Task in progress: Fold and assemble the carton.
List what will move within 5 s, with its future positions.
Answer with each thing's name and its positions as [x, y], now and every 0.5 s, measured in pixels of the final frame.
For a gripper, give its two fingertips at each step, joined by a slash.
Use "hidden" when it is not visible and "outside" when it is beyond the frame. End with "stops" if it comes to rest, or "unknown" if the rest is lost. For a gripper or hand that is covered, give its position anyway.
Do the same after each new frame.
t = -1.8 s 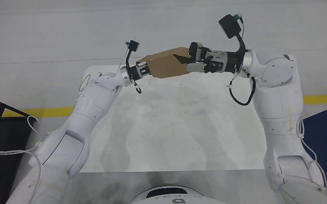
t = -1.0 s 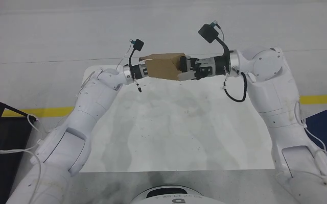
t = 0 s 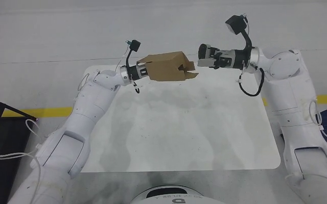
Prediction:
brown cardboard carton: [168, 66] [166, 67] [167, 68] [169, 68] [172, 69] [174, 69] [171, 68] [168, 68] [168, 69] [168, 70] [167, 71]
robot's left gripper: [168, 64]/[168, 64] [167, 63]/[167, 63] [169, 65]/[169, 65] [171, 65]/[171, 65] [176, 67]/[176, 67] [176, 67]/[176, 67] [171, 64]/[171, 64] stops
robot's right gripper: [199, 64]/[196, 52] [190, 74]/[186, 62] [183, 80]/[179, 67] [210, 56]/[203, 44] [196, 69]/[196, 61] [187, 72]/[188, 66] [196, 63]/[197, 52] [189, 76]/[194, 56] [187, 75]/[195, 55] [183, 76]/[196, 56] [177, 80]/[192, 59]

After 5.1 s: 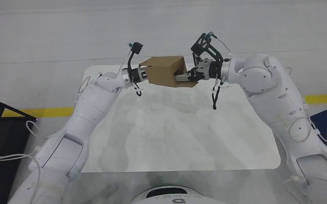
brown cardboard carton: [167, 71] [167, 68] [168, 64] [169, 61] [170, 60] [172, 61] [168, 57] [162, 56] [166, 62] [174, 65] [173, 58]
robot's left gripper: [170, 67]/[170, 67] [170, 65]/[170, 65] [168, 60]/[168, 60] [174, 58]/[174, 58] [176, 60]/[176, 60] [178, 66]/[178, 66] [170, 57]/[170, 57] [160, 55]/[161, 55] [166, 72]/[166, 72] [169, 73]/[169, 73] [170, 63]/[170, 63]
robot's right gripper: [175, 79]/[191, 59] [185, 68]/[197, 51] [215, 53]/[219, 43] [208, 68]/[210, 57] [198, 71]/[199, 58] [190, 71]/[193, 58] [197, 63]/[195, 50] [201, 59]/[200, 43] [195, 81]/[201, 48] [190, 78]/[192, 58] [210, 67]/[218, 36]

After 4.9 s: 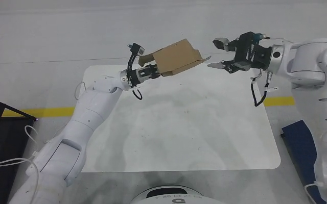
brown cardboard carton: [175, 58] [168, 59] [172, 68] [173, 71] [172, 74] [172, 73] [172, 74] [172, 74] [171, 72] stops
robot's left gripper: [170, 66]/[170, 66] [174, 64]/[174, 64] [178, 72]/[178, 72] [180, 75]/[179, 75] [179, 76]/[179, 76] [177, 76]/[177, 76] [179, 77]/[178, 77] [180, 78]/[180, 78] [179, 76]/[179, 76] [178, 72]/[178, 72] [178, 72]/[178, 72]
robot's right gripper: [207, 67]/[215, 39] [207, 72]/[211, 47] [198, 86]/[198, 62] [190, 90]/[188, 71] [188, 88]/[186, 71] [187, 93]/[184, 74] [184, 93]/[180, 74] [181, 95]/[177, 74] [185, 91]/[181, 69] [191, 89]/[187, 68] [191, 89]/[187, 68]

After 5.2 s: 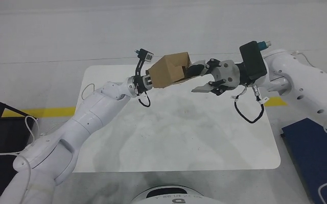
brown cardboard carton: [170, 70] [173, 74] [175, 75] [175, 75] [174, 75] [175, 74] [176, 74] [178, 76] [179, 78] [179, 80] [180, 83]
robot's left gripper: [179, 73]/[179, 73] [181, 77]/[181, 77] [183, 82]/[183, 82] [184, 82]/[184, 82] [184, 81]/[184, 81] [185, 80]/[185, 80] [186, 82]/[186, 81] [186, 84]/[186, 84] [188, 87]/[188, 87] [189, 89]/[189, 89] [189, 91]/[189, 91]
robot's right gripper: [192, 92]/[187, 66] [207, 94]/[198, 46] [194, 81]/[190, 59] [183, 84]/[179, 63] [176, 82]/[173, 65] [172, 75]/[170, 68] [178, 72]/[176, 58] [185, 71]/[183, 55] [190, 74]/[189, 49] [190, 82]/[192, 48] [189, 85]/[193, 51]

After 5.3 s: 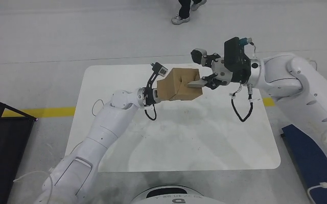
robot's left gripper: [189, 90]/[189, 90] [190, 92]/[190, 92] [190, 89]/[190, 89] [189, 88]/[189, 88] [188, 88]/[188, 88] [189, 90]/[189, 89] [189, 90]/[189, 90] [188, 88]/[188, 88] [187, 87]/[187, 87] [187, 86]/[187, 86] [183, 81]/[183, 81]
robot's right gripper: [188, 87]/[191, 53] [187, 83]/[192, 50] [186, 85]/[190, 51] [189, 83]/[194, 45] [192, 89]/[198, 50] [189, 91]/[195, 53] [188, 95]/[193, 54] [184, 94]/[190, 54] [183, 90]/[191, 53] [182, 90]/[191, 53] [188, 82]/[197, 41]

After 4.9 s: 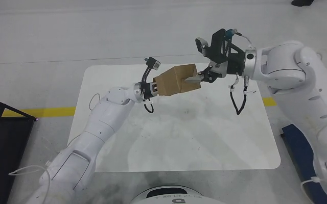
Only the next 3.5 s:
brown cardboard carton: [177, 80] [173, 75] [168, 86] [172, 103] [170, 105] [171, 105] [176, 109] [181, 112]
robot's left gripper: [184, 82]/[184, 82] [174, 74]/[174, 74] [160, 84]/[160, 84] [161, 100]/[173, 101] [138, 85]/[154, 80] [150, 90]/[165, 88] [173, 104]/[182, 95] [165, 102]/[171, 96]
robot's right gripper: [186, 83]/[194, 43] [204, 74]/[217, 33] [220, 84]/[234, 50] [213, 98]/[221, 64] [198, 100]/[208, 67] [193, 110]/[204, 81] [202, 112]/[216, 89] [202, 124]/[211, 106]

